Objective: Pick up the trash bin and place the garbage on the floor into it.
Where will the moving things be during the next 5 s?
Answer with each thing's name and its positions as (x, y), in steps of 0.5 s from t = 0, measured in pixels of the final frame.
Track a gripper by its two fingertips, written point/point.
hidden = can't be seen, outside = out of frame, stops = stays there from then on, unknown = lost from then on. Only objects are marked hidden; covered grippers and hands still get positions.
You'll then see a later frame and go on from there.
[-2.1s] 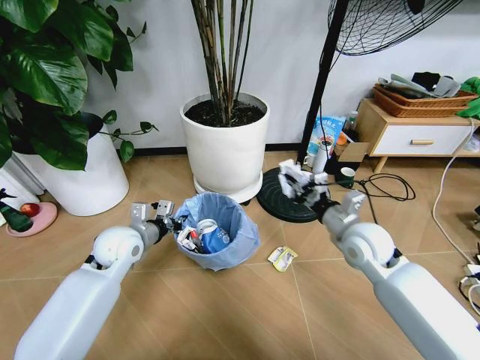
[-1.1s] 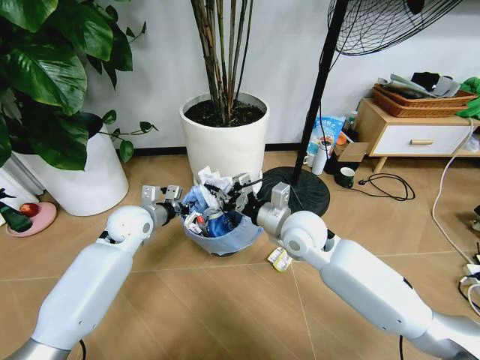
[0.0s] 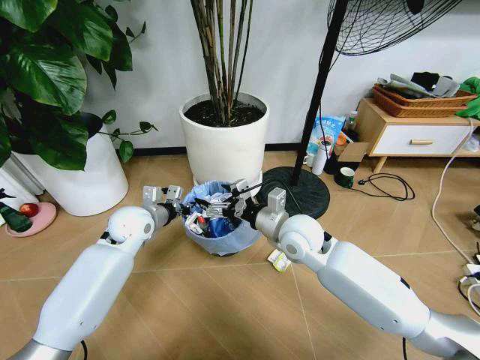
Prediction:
trash bin with blue liner: (221, 219) (217, 219) (210, 222) (210, 223) (211, 224) (211, 224) (212, 224) (212, 225) (212, 227) (214, 230) (218, 226)
crumpled white paper: (216, 205) (211, 205) (205, 209) (205, 209) (206, 210) (207, 211) (207, 211) (207, 212) (208, 212) (209, 215) (213, 212)
yellow snack wrapper: (282, 258) (282, 258) (282, 258) (282, 258) (282, 258) (281, 258) (279, 257) (280, 249) (281, 240) (273, 193) (243, 178)
robot's left gripper: (194, 204)/(195, 204) (189, 204)/(189, 204) (180, 209)/(180, 209) (176, 210)/(176, 210) (179, 211)/(179, 211) (181, 210)/(181, 210) (181, 210)/(182, 210) (181, 210)/(181, 210) (182, 212)/(182, 212) (182, 216)/(182, 216) (191, 209)/(191, 209)
robot's right gripper: (220, 186)/(198, 199) (255, 164)/(232, 171) (306, 210)/(284, 214) (298, 242)/(278, 247) (290, 252)/(271, 256) (288, 253)/(271, 257) (284, 255)/(277, 256) (282, 257)/(282, 257) (283, 233)/(282, 233) (286, 178)/(286, 178) (231, 170)/(231, 170)

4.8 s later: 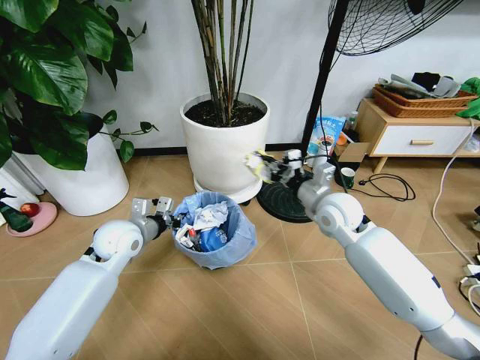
trash bin with blue liner: (215, 230) (222, 220) (220, 223) (217, 225) (216, 228) (218, 234) (217, 236) (214, 237) (210, 238) stops
crumpled white paper: (211, 215) (217, 206) (215, 209) (213, 211) (212, 215) (214, 220) (213, 222) (210, 223) (207, 224) stops
yellow snack wrapper: (259, 166) (218, 196) (217, 210) (216, 224) (216, 236) (218, 243) (218, 246) (215, 246) (212, 247) stops
robot's left gripper: (186, 214)/(186, 214) (193, 204)/(193, 204) (194, 202)/(195, 202) (189, 206)/(189, 206) (185, 214)/(186, 214) (188, 218)/(188, 218) (186, 220)/(187, 220) (181, 221)/(181, 221) (177, 223)/(177, 223) stops
robot's right gripper: (257, 156)/(257, 156) (219, 185)/(217, 186) (227, 184)/(213, 192) (270, 167)/(244, 176) (321, 193)/(293, 197) (340, 210)/(309, 213) (340, 213)/(307, 216) (340, 216)/(307, 218) (337, 218)/(305, 221) stops

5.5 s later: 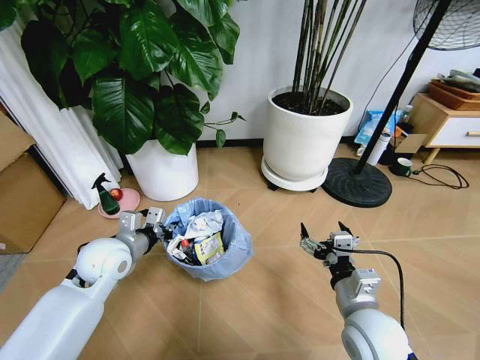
trash bin with blue liner: (208, 239) (208, 239) (208, 239) (207, 239) (206, 239) (206, 240) (205, 240) (206, 239) (206, 238) (204, 240) (192, 250)
crumpled white paper: (204, 225) (204, 225) (204, 225) (203, 225) (202, 226) (201, 226) (200, 226) (201, 225) (202, 225) (199, 226) (187, 235)
yellow snack wrapper: (209, 248) (209, 248) (209, 248) (208, 248) (207, 249) (207, 249) (206, 249) (206, 248) (207, 247) (205, 249) (194, 257)
robot's left gripper: (177, 224)/(177, 224) (177, 224)/(177, 224) (176, 224)/(176, 224) (177, 224)/(177, 224) (175, 224)/(175, 224) (173, 225)/(173, 225) (174, 225)/(174, 225) (173, 225)/(174, 225) (174, 224)/(174, 224) (174, 226)/(174, 226) (158, 238)/(158, 238)
robot's right gripper: (336, 222)/(304, 224) (335, 223)/(303, 225) (333, 224)/(301, 226) (332, 225)/(300, 227) (330, 227)/(298, 230) (328, 229)/(296, 232) (328, 229)/(296, 232) (326, 229)/(294, 233) (326, 227)/(295, 230) (328, 226)/(296, 229) (331, 223)/(300, 226)

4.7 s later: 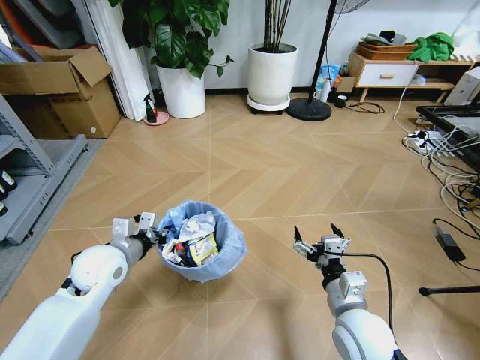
trash bin with blue liner: (203, 241) (187, 255) (181, 261) stops
crumpled white paper: (197, 227) (181, 240) (176, 245) stops
yellow snack wrapper: (203, 250) (189, 260) (185, 265) stops
robot's left gripper: (169, 228)/(169, 228) (153, 247)/(153, 247) (149, 254)/(149, 254) (144, 256)/(155, 254) (133, 248)/(159, 244) (132, 229)/(159, 224) (115, 231)/(148, 225) (114, 239)/(149, 234) stops
robot's right gripper: (329, 225)/(297, 227) (331, 222)/(300, 225) (330, 221)/(299, 224) (330, 220)/(300, 223) (331, 220)/(300, 222) (339, 216)/(308, 218) (364, 235)/(328, 234) (369, 231)/(330, 232) (373, 227)/(333, 229) stops

